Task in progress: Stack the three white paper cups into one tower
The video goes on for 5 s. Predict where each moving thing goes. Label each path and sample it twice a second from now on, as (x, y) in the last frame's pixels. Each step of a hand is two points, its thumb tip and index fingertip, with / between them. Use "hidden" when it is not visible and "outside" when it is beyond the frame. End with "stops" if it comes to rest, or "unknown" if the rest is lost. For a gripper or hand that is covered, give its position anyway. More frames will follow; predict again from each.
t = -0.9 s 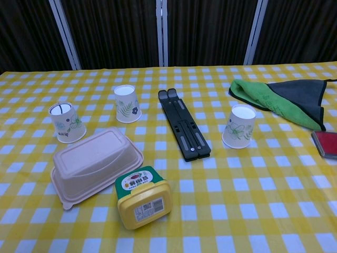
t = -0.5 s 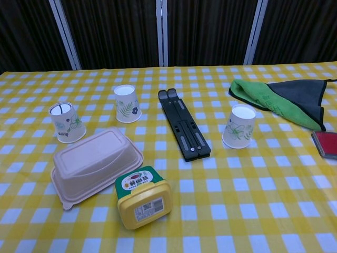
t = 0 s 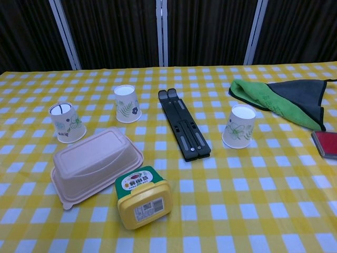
white floral paper cup with marked base: (67, 123) (67, 123) (67, 123) (67, 120) (78, 80) (101, 71) (118, 79) (126, 101) stops
left robot hand: outside (15, 118)/(37, 83) (42, 121)/(59, 97) (54, 121)/(67, 101) (68, 82)/(78, 59) (92, 73)/(101, 50) (109, 80)/(117, 57) (110, 92)/(128, 54) outside outside outside

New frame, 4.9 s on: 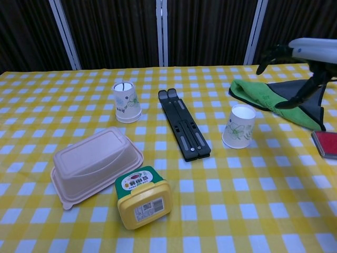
white floral paper cup: (239, 126) (239, 127) (240, 127) (234, 119) (198, 87) (160, 68) (139, 69) (126, 74) (124, 87) (125, 94) (125, 94)
right robot hand: (276, 106)/(258, 73) (243, 124)/(227, 97) (247, 128)/(233, 105) (241, 120)/(230, 99) (204, 86)/(195, 65) (165, 67)/(158, 46) (142, 69)/(137, 49) (127, 74)/(123, 54) (126, 76)/(118, 45) (161, 79)/(148, 37) (301, 103)/(286, 50)

